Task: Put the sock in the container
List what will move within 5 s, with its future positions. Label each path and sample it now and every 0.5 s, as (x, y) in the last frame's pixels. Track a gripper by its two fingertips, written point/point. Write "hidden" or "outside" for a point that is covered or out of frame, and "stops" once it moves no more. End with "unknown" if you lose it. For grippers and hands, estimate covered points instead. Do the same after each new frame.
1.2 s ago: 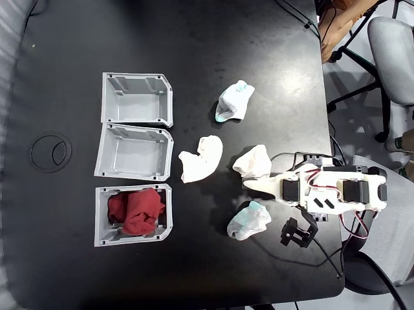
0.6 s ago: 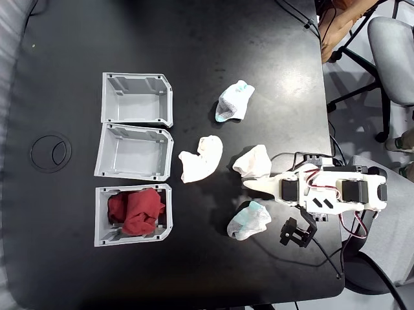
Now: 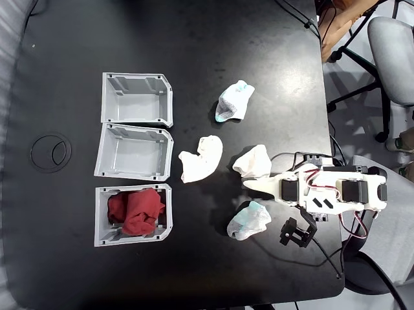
grey and teal sock: (249, 221) (249, 221) (249, 221) (249, 221) (249, 221) (250, 220) (253, 217) (250, 216) (228, 205) (198, 180) (154, 162)
gripper: (242, 186)/(242, 186) (252, 211)/(252, 211) (237, 248)/(237, 247) (245, 243)/(245, 243) (240, 233)/(249, 211) (240, 232)/(250, 207) (239, 230)/(247, 209) (239, 231)/(239, 230) (213, 218)/(214, 217) (193, 170)/(194, 169) (141, 156)/(142, 156)

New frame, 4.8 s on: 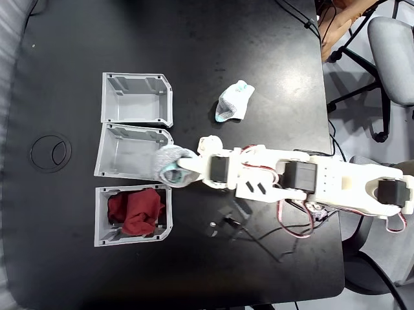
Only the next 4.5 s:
grey and teal sock: (176, 166) (139, 157) (132, 152) stops
gripper: (166, 160)/(166, 160) (117, 145)/(117, 145) (115, 145)/(119, 144) (127, 148)/(151, 141) (169, 155)/(170, 154) (284, 166)/(284, 166) (289, 172)/(289, 172) (252, 171)/(252, 171) (249, 172)/(249, 172) (239, 171)/(239, 171)

